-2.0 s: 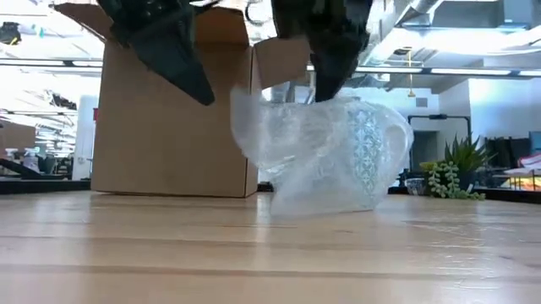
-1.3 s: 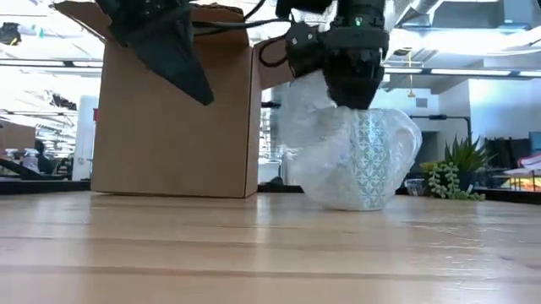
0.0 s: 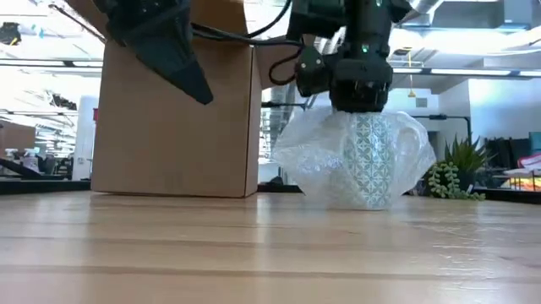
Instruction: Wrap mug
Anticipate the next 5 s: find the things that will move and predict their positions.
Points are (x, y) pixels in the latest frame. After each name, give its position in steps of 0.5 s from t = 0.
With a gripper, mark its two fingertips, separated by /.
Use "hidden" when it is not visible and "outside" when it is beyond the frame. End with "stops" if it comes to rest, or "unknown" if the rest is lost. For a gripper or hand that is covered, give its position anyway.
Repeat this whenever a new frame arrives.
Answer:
patterned mug: (368, 159) (372, 159) (372, 159) (369, 159) (371, 159) (371, 159) (374, 159) (374, 159) (374, 159) (374, 159) (376, 152)
clear bubble wrap: (354, 156) (358, 154) (357, 154) (354, 153) (356, 151) (356, 157) (360, 155) (360, 155) (360, 155) (361, 155) (363, 147)
right gripper: (353, 159)/(359, 158) (359, 99)/(365, 99) (378, 127)/(384, 126) (366, 150)/(372, 149) (348, 103)/(354, 103) (358, 148)/(364, 148) (349, 92)/(355, 92) (379, 126)/(385, 125) (379, 123)/(380, 121) (379, 120)/(376, 117) (382, 112)/(374, 107)

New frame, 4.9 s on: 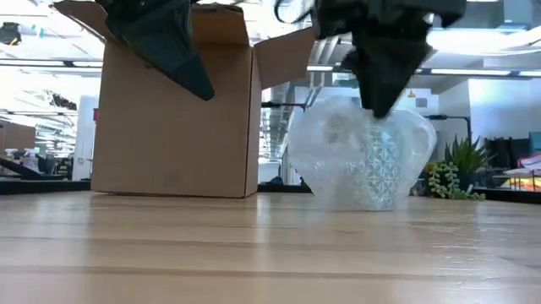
patterned mug: (374, 159) (383, 125) (391, 91) (447, 60) (437, 58) (469, 52) (482, 49) hidden hidden hidden hidden
clear bubble wrap: (361, 155) (370, 117) (379, 79) (444, 53) (429, 50) (464, 46) (480, 46) hidden hidden hidden hidden
brown cardboard box: (179, 106) (179, 106) (179, 106) (179, 106) (179, 106) (180, 109) (204, 111) (256, 101) (266, 100) (270, 101) (273, 101)
left gripper: (207, 100)/(214, 95) outside outside outside outside (197, 22)/(213, 21) (230, 54)/(240, 48) (285, 26)/(290, 22) outside outside outside
right gripper: (380, 117)/(372, 113) (389, 92)/(381, 85) (399, 67)/(391, 56) (469, 36)/(457, 26) (454, 38)/(444, 28) (504, 21)/(489, 12) (534, 8)/(516, 2) outside outside outside outside

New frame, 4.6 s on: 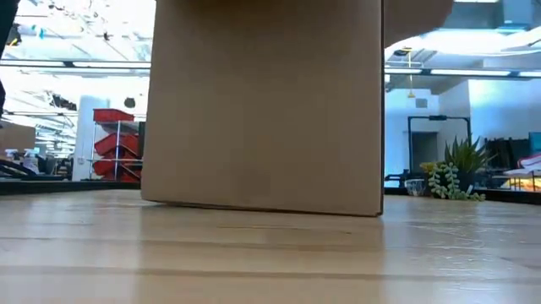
brown cardboard box: (270, 101) (273, 100) (276, 100) (271, 101) (270, 102) (267, 102) (268, 102) (268, 102) (270, 102) (273, 101) (285, 101)

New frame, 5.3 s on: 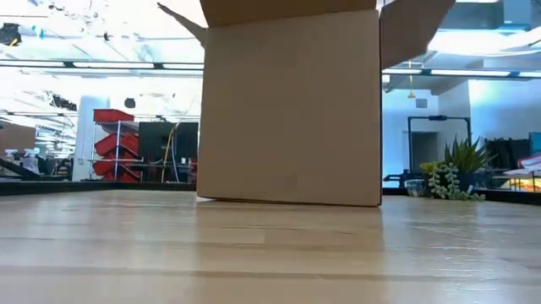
brown cardboard box: (295, 101) (295, 101) (290, 106) (292, 106) (290, 104) (289, 102) (290, 102) (294, 102) (306, 103) stops
left gripper: outside (261, 3)/(266, 2) (280, 31)/(287, 28) (286, 29)/(292, 25) outside (124, 55)/(130, 50) (175, 37)/(181, 32) outside outside outside outside

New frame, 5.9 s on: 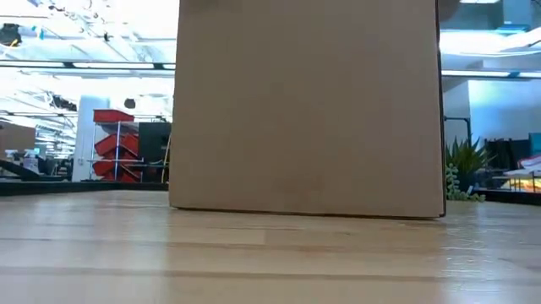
brown cardboard box: (309, 103) (284, 102) (262, 101) (253, 101) (253, 101) (254, 101) (255, 101) (260, 101) (272, 101) (279, 101) (278, 101)

